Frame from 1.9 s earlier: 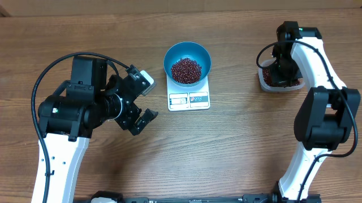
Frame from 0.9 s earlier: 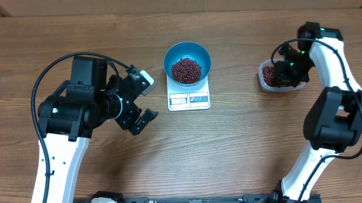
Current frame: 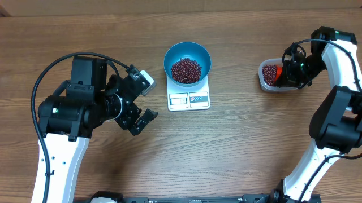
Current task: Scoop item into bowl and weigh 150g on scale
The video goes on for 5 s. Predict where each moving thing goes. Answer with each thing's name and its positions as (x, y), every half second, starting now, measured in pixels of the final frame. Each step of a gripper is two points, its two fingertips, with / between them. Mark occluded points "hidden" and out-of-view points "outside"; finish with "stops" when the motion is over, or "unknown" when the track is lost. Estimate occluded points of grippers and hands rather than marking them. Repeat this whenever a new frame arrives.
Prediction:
red measuring scoop: (279, 74) (279, 74) (279, 73) (284, 73) (288, 72) (286, 67) (268, 60) (235, 56) (207, 60) (192, 63) (191, 64)
robot's right gripper: (276, 85)/(276, 85) (276, 84)/(276, 84) (276, 83)/(276, 83) (286, 81)/(286, 81) (292, 82)/(292, 82) (291, 79)/(291, 79) (271, 71)/(271, 71) (239, 69)/(239, 69) (207, 71)/(207, 71) (201, 69)/(201, 69) (199, 77)/(199, 77)

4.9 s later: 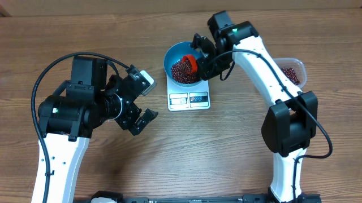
red measuring scoop: (191, 64) (191, 63) (191, 62) (191, 57) (192, 48) hidden hidden hidden (238, 50) (293, 43) hidden
robot's right gripper: (199, 76)/(199, 76) (201, 76)/(201, 76) (200, 75)/(200, 75) (200, 71)/(200, 71) (202, 63)/(202, 63) (199, 65)/(199, 65) (202, 61)/(202, 61) (219, 62)/(219, 62) (250, 71)/(250, 71) (291, 68)/(291, 68) (281, 79)/(281, 79)

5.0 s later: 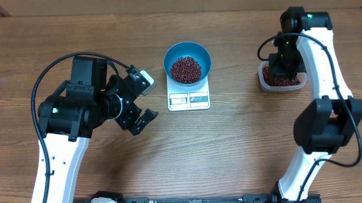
red measuring scoop: hidden hidden hidden hidden hidden hidden (281, 70) (284, 70) (287, 69) (263, 67) (232, 63)
robot's right gripper: (281, 79)/(281, 79) (289, 84)/(289, 84) (282, 83)/(282, 83) (275, 84)/(275, 84) (276, 83)/(276, 83) (280, 81)/(280, 81) (285, 80)/(285, 80) (289, 83)/(289, 83) (292, 82)/(292, 82) (278, 71)/(278, 71) (235, 68)/(235, 68)

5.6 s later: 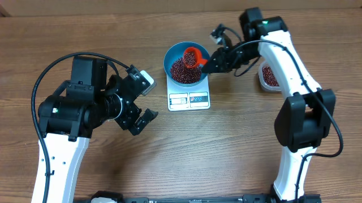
red measuring scoop: (195, 59) (192, 57) (192, 57) (194, 53) (195, 50) (195, 46) hidden (274, 34) (284, 59) (284, 66) (283, 69)
robot's right gripper: (203, 70)/(203, 70) (200, 69)/(200, 69) (202, 70)/(202, 70) (205, 67)/(205, 67) (207, 64)/(207, 64) (205, 57)/(205, 57) (213, 51)/(213, 51) (282, 57)/(282, 57) (285, 80)/(285, 80) (283, 85)/(283, 85) (279, 85)/(279, 85)

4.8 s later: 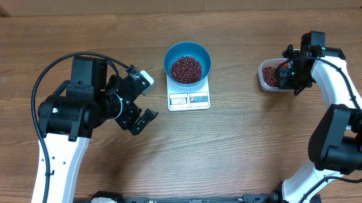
red measuring scoop: (284, 68) (280, 70) (275, 74) (279, 77) (282, 75) (285, 73) (273, 66) (236, 60) (203, 59) (193, 56) (192, 58)
robot's right gripper: (281, 85)/(281, 85) (275, 85)/(275, 85) (271, 85)/(271, 85) (279, 87)/(279, 87) (289, 84)/(289, 84) (288, 84)/(288, 84) (278, 80)/(278, 80) (241, 75)/(241, 75) (210, 72)/(210, 72) (200, 70)/(200, 70) (200, 73)/(200, 73)

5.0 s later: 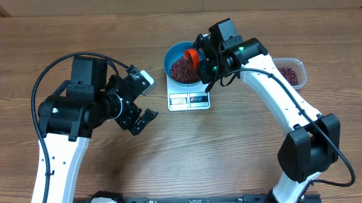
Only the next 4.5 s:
robot's right gripper: (200, 73)/(200, 73) (200, 73)/(200, 73) (201, 69)/(201, 69) (203, 69)/(203, 69) (203, 68)/(203, 68) (202, 67)/(202, 67) (202, 68)/(202, 67) (201, 66)/(201, 66) stops

